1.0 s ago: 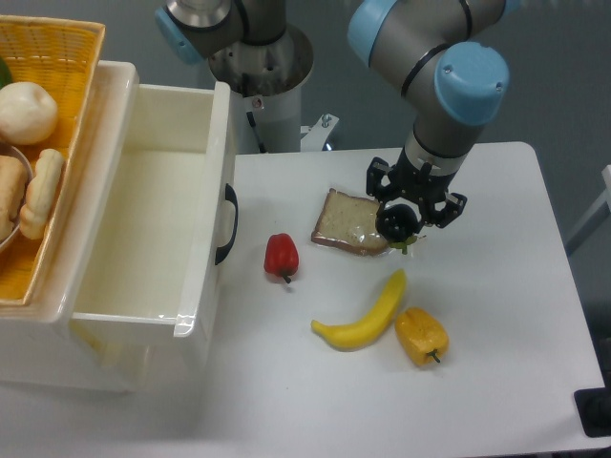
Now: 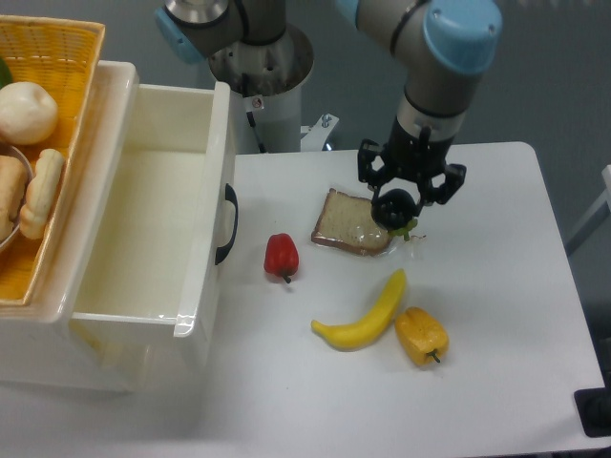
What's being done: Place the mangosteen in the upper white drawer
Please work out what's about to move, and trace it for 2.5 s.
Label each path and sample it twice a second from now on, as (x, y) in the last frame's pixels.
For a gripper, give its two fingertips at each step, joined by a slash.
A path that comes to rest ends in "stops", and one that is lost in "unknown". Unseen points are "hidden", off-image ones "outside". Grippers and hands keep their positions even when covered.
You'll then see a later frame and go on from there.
dark mangosteen: (394, 211) (348, 194) (263, 174) (200, 171) (153, 208) (117, 229)
gripper: (403, 210)/(392, 207) (361, 195)/(349, 192) (269, 169)/(255, 165) (201, 168)/(182, 163) (206, 176)/(144, 153) (249, 177)/(184, 158)

